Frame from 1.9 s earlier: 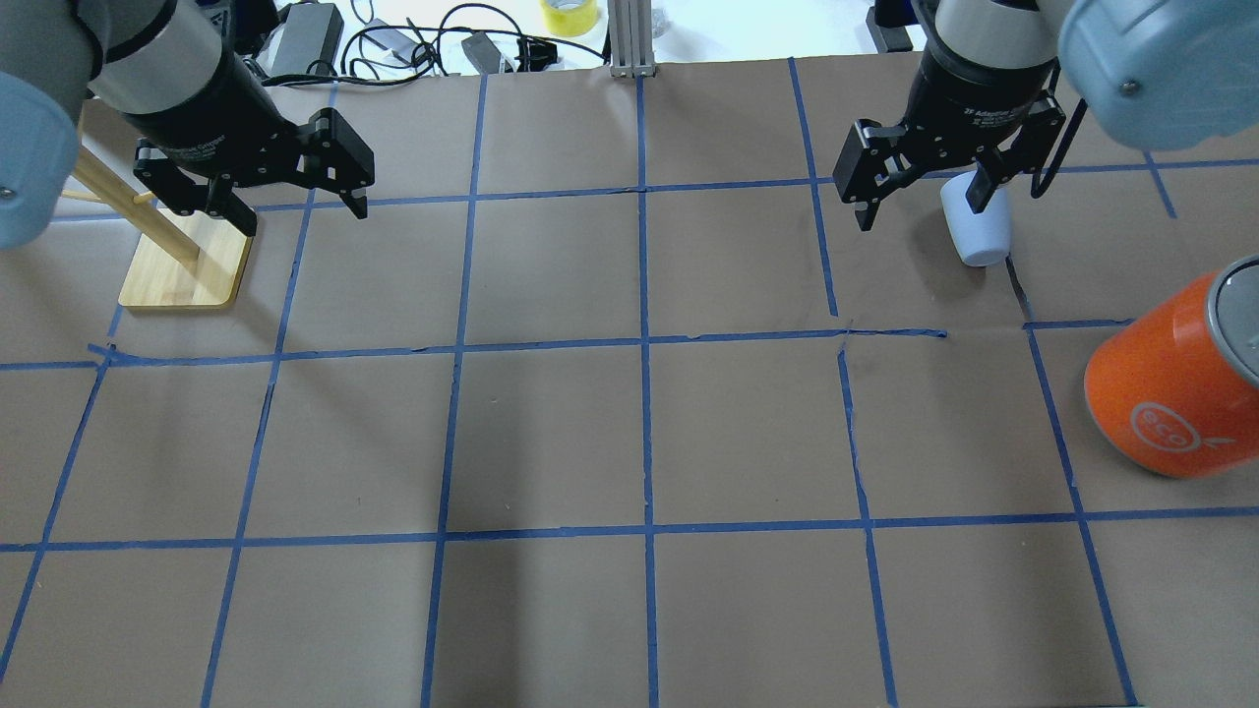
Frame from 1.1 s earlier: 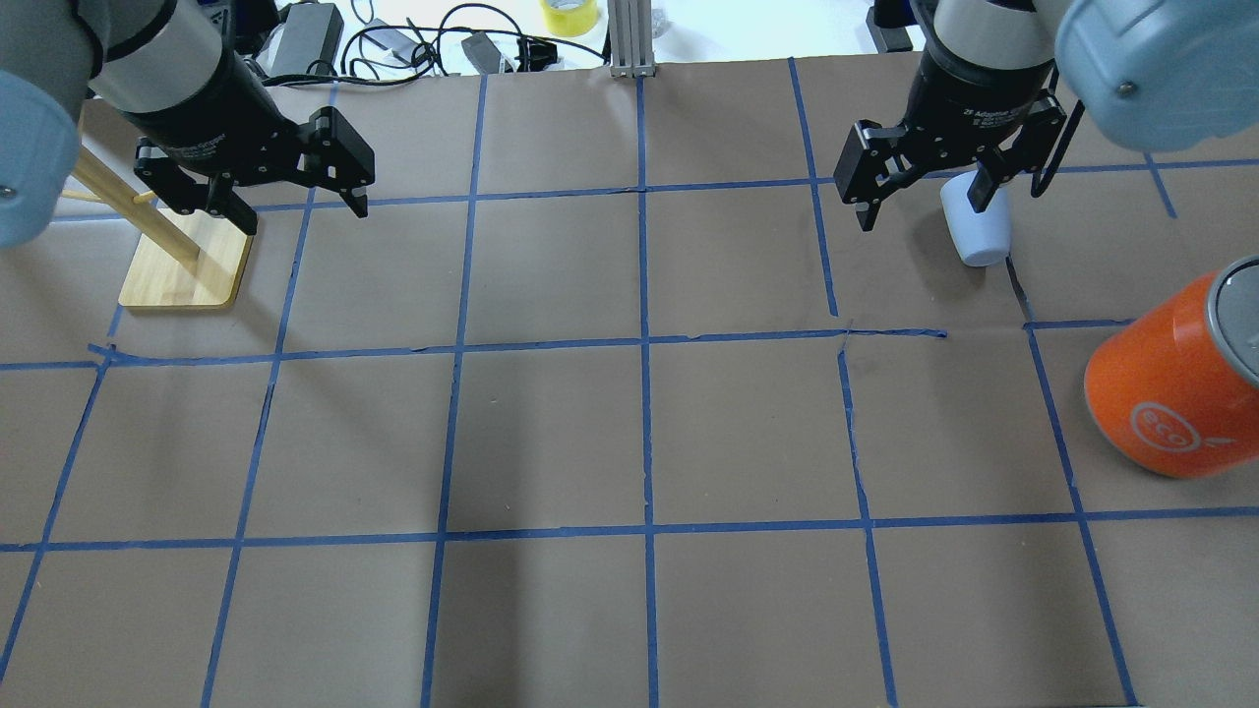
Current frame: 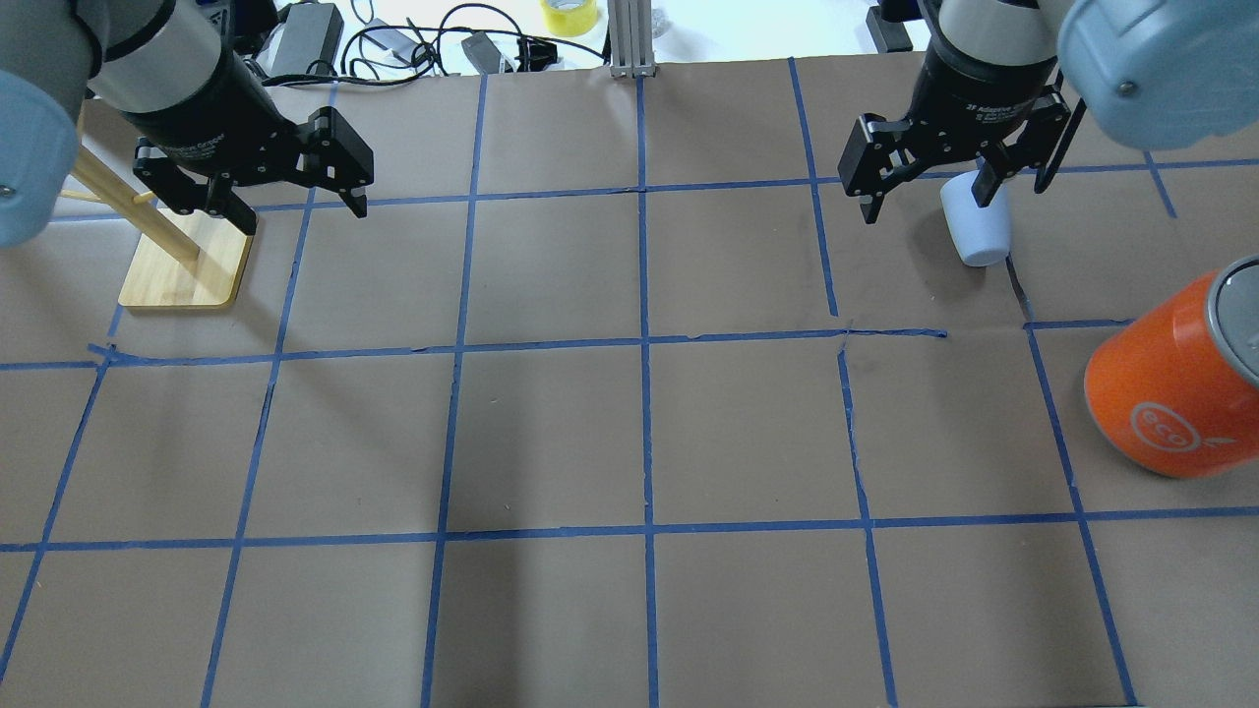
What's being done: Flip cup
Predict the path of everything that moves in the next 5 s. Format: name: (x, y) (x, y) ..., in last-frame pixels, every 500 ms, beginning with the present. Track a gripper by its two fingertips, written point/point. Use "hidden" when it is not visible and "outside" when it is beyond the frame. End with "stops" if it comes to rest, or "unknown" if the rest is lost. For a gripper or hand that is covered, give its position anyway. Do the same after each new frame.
pale blue cup: (978, 218) (978, 218) (978, 218) (978, 218) (978, 218) (978, 218) (978, 218) (978, 218) (978, 218) (967, 212) (940, 196)
robot's right gripper: (874, 211)/(976, 197) (905, 203)/(1007, 192) (951, 204)/(1055, 187) (957, 186)/(1049, 171) (942, 192)/(1019, 181) (948, 211)/(1019, 203) (947, 225)/(1016, 219) (941, 234)/(1008, 229) (947, 237)/(1013, 232) (949, 229)/(1007, 226) (939, 211)/(994, 206)

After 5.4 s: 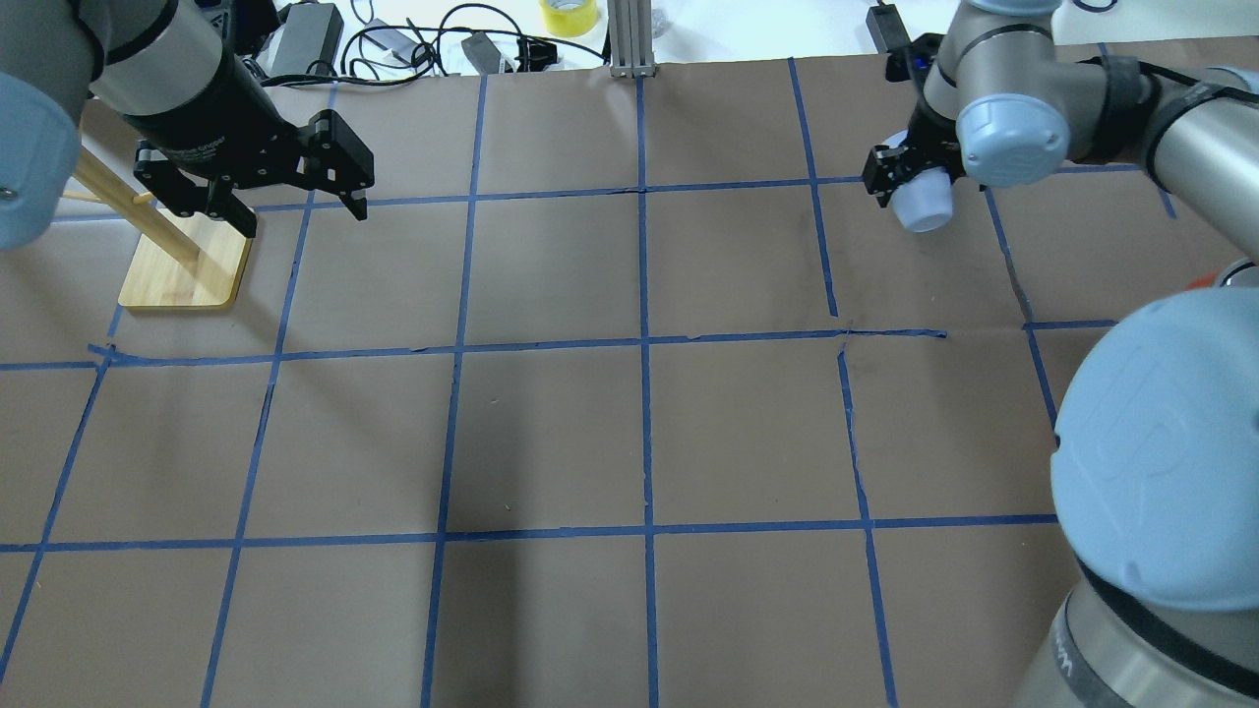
pale blue cup: (917, 183) (740, 194) (652, 216) (598, 253) (581, 273) (582, 285) stops
robot's left gripper: (258, 228)/(359, 211) (258, 229)/(359, 212) (258, 228)/(358, 211) (251, 221)/(353, 203) (244, 213)/(348, 191) (249, 220)/(352, 195) (252, 218)/(355, 202) (244, 215)/(348, 201) (246, 222)/(349, 208) (251, 225)/(353, 212) (351, 249)/(434, 228)
robot's right gripper: (845, 199)/(898, 183) (729, 218)/(770, 184) (623, 256)/(643, 207) (584, 290)/(581, 237) (589, 300)/(579, 249) (592, 311)/(581, 260) (591, 313)/(578, 252) (587, 295)/(579, 230) (633, 232)/(651, 165) (753, 175)/(813, 131) (824, 175)/(910, 165)

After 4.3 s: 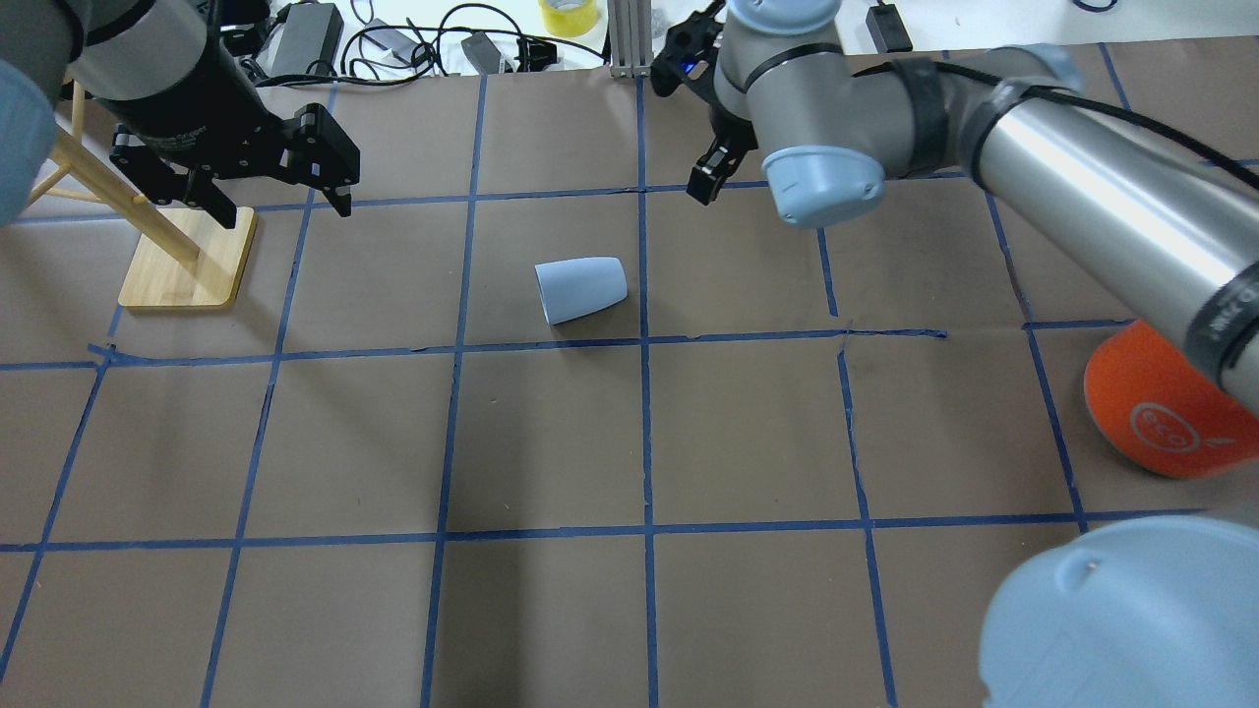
pale blue cup: (582, 291) (582, 291) (582, 291) (582, 291) (582, 291) (582, 291) (582, 289) (562, 248) (455, 219) (399, 218) (381, 227)
robot's left gripper: (238, 219)/(343, 207) (306, 239)/(398, 222) (411, 262)/(483, 237) (477, 282)/(531, 249) (514, 295)/(557, 258) (547, 291)/(574, 261) (570, 271)/(575, 265) (565, 226)/(567, 223) (486, 188)/(489, 186) (385, 199)/(388, 200) (380, 214)/(383, 215)
robot's right gripper: (706, 192)/(750, 135) (801, 172)/(880, 152) (871, 177)/(964, 176) (902, 184)/(1002, 186) (883, 189)/(983, 192) (864, 196)/(962, 202) (862, 214)/(962, 221) (849, 241)/(951, 246) (841, 244)/(941, 248) stops

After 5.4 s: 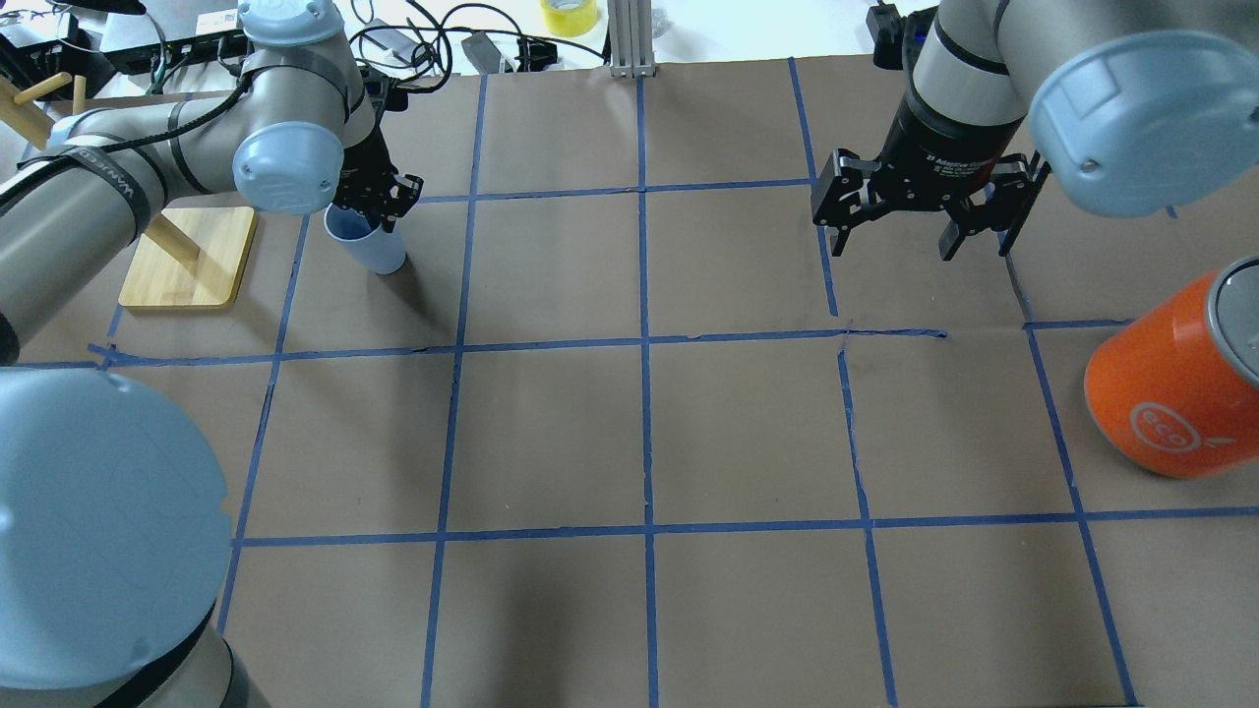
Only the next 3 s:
robot's left gripper: (376, 224)/(386, 225) (361, 215)/(394, 219) (319, 175)/(383, 182) (271, 146)/(361, 150) (270, 190)/(368, 195) (274, 222)/(374, 227) (274, 232)/(375, 237)

